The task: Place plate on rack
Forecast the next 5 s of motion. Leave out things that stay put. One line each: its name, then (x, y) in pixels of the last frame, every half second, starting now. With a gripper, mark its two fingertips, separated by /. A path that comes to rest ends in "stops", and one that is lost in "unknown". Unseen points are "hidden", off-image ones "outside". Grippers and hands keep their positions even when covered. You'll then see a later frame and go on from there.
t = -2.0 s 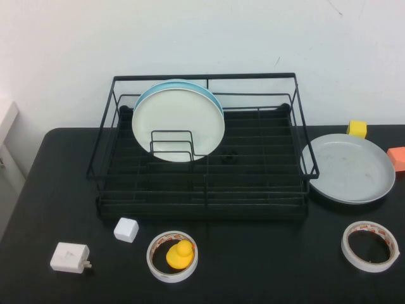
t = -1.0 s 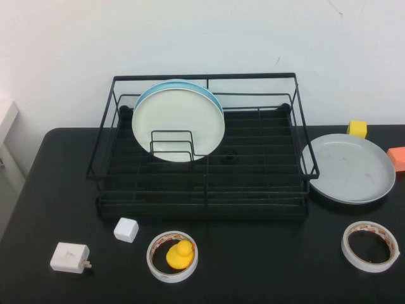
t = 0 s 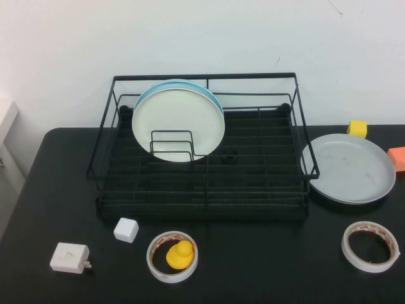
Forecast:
grey plate: (348, 168) (348, 168) (348, 168) (348, 168) (348, 168) (348, 168) (348, 168) (348, 168) (348, 168) (345, 165) (340, 160)
robot's left gripper: outside outside (13, 260)/(13, 260) (7, 276)/(7, 276) (4, 283)/(4, 283) (6, 285)/(6, 285) (5, 284)/(5, 284) (4, 280)/(4, 280) stops
robot's right gripper: outside outside outside (395, 198)/(395, 198) (380, 169)/(398, 178) (373, 183)/(390, 194) (370, 177)/(385, 189) (368, 181)/(384, 192) (381, 190)/(396, 199) (367, 187)/(381, 197) (372, 190)/(373, 191)

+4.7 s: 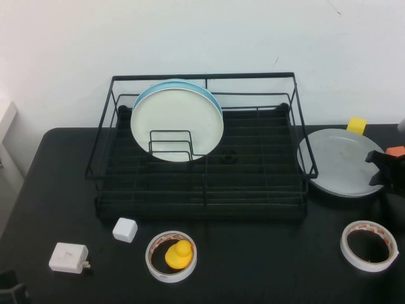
grey plate: (343, 163) (347, 146) (367, 122) (344, 130) (253, 163) (175, 191) (160, 205) (157, 224) (115, 200) (129, 136) (143, 98)
robot's left gripper: (3, 280)/(4, 279) (4, 279)/(4, 279) (10, 285)/(11, 285) (59, 230)/(59, 230) (79, 198)/(93, 184) (89, 221)/(106, 210) (96, 231)/(102, 230) (88, 223)/(94, 225) (28, 135)/(34, 138) (77, 66)/(82, 72) (142, 47)/(144, 52)
robot's right gripper: (368, 189)/(378, 195) (375, 170)/(375, 170) outside outside (326, 159)/(326, 159) (248, 160)/(249, 160) (228, 173)/(230, 173) (207, 160)/(217, 154) (303, 132)/(299, 119) outside outside

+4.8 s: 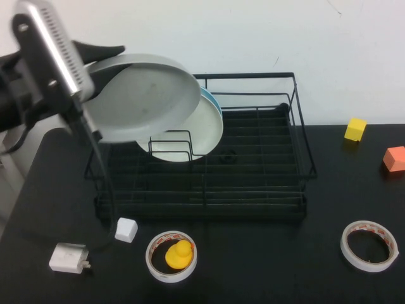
grey plate: (138, 98) (151, 99) (158, 110) (183, 137) (169, 134) stops
robot's left gripper: (124, 48)/(127, 54) (154, 58)/(156, 64) (164, 76)/(165, 80) (170, 79)/(181, 115) (142, 89)/(155, 112) (145, 102)/(164, 120) (139, 104)/(160, 118) (122, 76)/(147, 88) outside outside outside

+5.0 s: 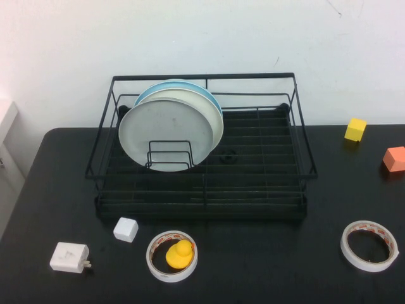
robot's left gripper: outside outside outside outside outside (5, 237)/(5, 237) (29, 287)/(29, 287) outside outside outside outside

